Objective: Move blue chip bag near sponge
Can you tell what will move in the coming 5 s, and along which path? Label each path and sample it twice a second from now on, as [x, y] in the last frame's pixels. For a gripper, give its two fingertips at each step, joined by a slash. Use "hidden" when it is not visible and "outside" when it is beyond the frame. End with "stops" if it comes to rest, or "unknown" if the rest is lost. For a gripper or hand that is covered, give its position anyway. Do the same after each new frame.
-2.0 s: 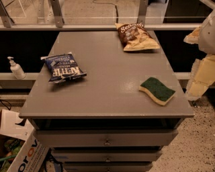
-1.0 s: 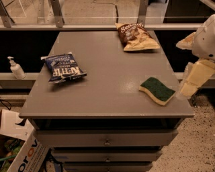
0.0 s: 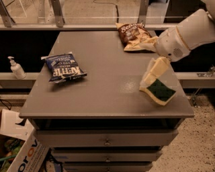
blue chip bag: [63, 68] [63, 68] [63, 68] [63, 68] [63, 68] [63, 68] [63, 68] [63, 68] [63, 67] [64, 64] [69, 59]
robot gripper: [143, 85]/[140, 45] [123, 84]/[120, 45] [103, 87]/[102, 46] [101, 87]/[100, 46] [95, 88]/[96, 47] [85, 86]/[89, 48] [79, 83]/[84, 47] [73, 81]/[80, 47] [70, 77]/[75, 55] [69, 72]/[73, 61] [74, 65]/[77, 56]

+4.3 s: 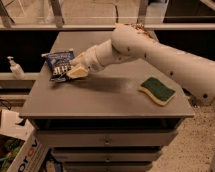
blue chip bag: [62, 66] [68, 60] [73, 55] [81, 51] [96, 49] [107, 54] [118, 58] [124, 63] [128, 66] [131, 67] [131, 66]
robot gripper: [68, 74]/[71, 62] [73, 67]/[76, 58] [77, 61]/[81, 53] [86, 55]/[89, 49] [101, 53]/[104, 46] [113, 57]/[117, 50] [125, 61]/[129, 54] [132, 65]/[135, 58] [137, 69]/[140, 62] [140, 71]/[143, 63] [141, 74]/[143, 61]

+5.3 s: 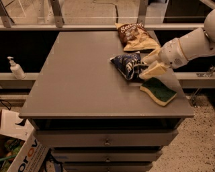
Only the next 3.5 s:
robot gripper: [141, 76]/[143, 60] [146, 84]/[145, 52] [150, 85]/[151, 49] [153, 85]/[157, 50] [157, 84]/[164, 50] [159, 80]/[169, 48] [160, 77]/[174, 46] [161, 77]/[175, 45]

